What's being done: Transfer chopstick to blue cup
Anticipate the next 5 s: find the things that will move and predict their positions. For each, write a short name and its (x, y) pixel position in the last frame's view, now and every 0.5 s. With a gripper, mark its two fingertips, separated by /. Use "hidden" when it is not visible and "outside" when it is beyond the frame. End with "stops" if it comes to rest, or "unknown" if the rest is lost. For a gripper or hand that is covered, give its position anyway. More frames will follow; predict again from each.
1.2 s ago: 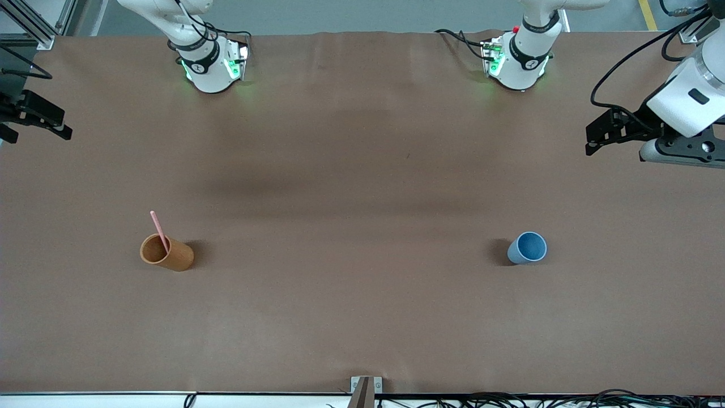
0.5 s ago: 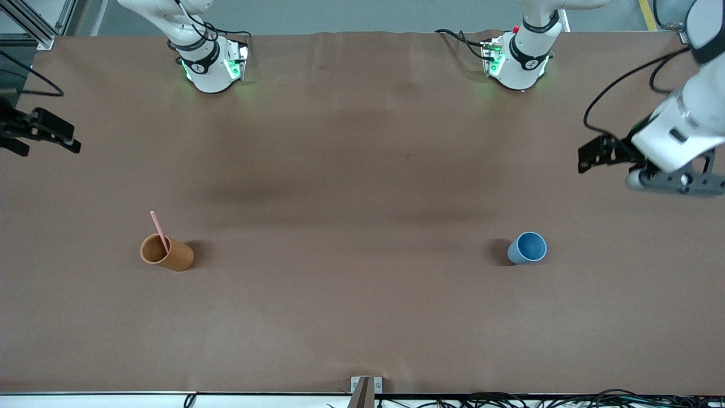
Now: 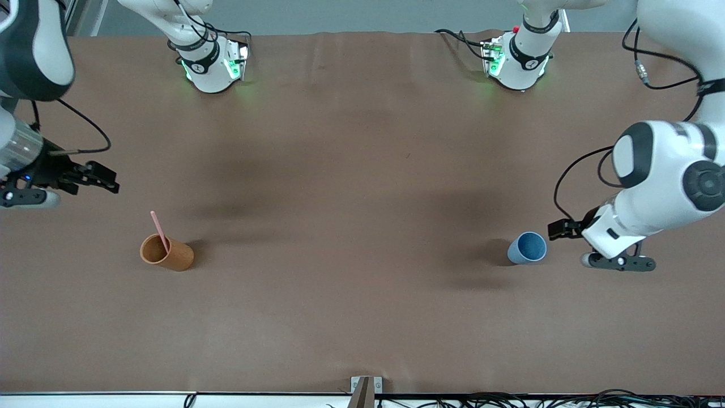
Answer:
pink chopstick: (163, 237) (163, 237) (163, 237) (163, 237) (163, 237) (162, 237) (161, 237) (112, 214) (162, 199) (271, 185) (347, 183)
blue cup: (527, 248) (527, 248) (527, 248) (525, 250) (479, 245) (431, 234) (383, 221) stops
robot's left gripper: (552, 237)/(589, 240) (532, 245)/(564, 247) (529, 248)/(552, 249) (537, 253)/(538, 253) (496, 247)/(498, 247) (403, 216)/(405, 216) (392, 218)/(394, 218) (390, 218)/(391, 217) (388, 224)/(406, 219) (461, 212)/(501, 206) (573, 184)/(620, 189)
robot's right gripper: (77, 190)/(116, 189) (111, 209)/(142, 208) (135, 217)/(159, 216) (144, 220)/(162, 219) (149, 218)/(159, 217) (150, 218)/(157, 218) (143, 214)/(146, 214) (86, 184)/(90, 184) (142, 166)/(146, 167) (267, 146)/(271, 146) (347, 156)/(351, 156)

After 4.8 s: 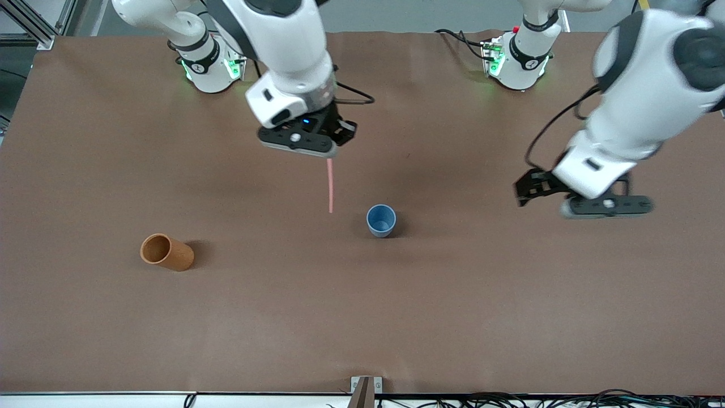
pink chopstick: (331, 178) (364, 188) (373, 187) (383, 192) (391, 200) stops
robot's left gripper: (522, 202)/(566, 202) (594, 150)/(644, 158) (591, 138)/(641, 145) (591, 139)/(641, 146) (589, 142)/(639, 149) (589, 142)/(638, 149) (591, 142)/(641, 149) stops
robot's right gripper: (327, 148)/(331, 149) (364, 161)/(368, 162) (373, 159)/(376, 159) (381, 166)/(384, 167) (389, 179)/(395, 180) (365, 184)/(394, 190) (225, 177)/(268, 188) (77, 178)/(123, 186) (47, 142)/(96, 143) (28, 142)/(80, 140) (33, 145)/(84, 143)

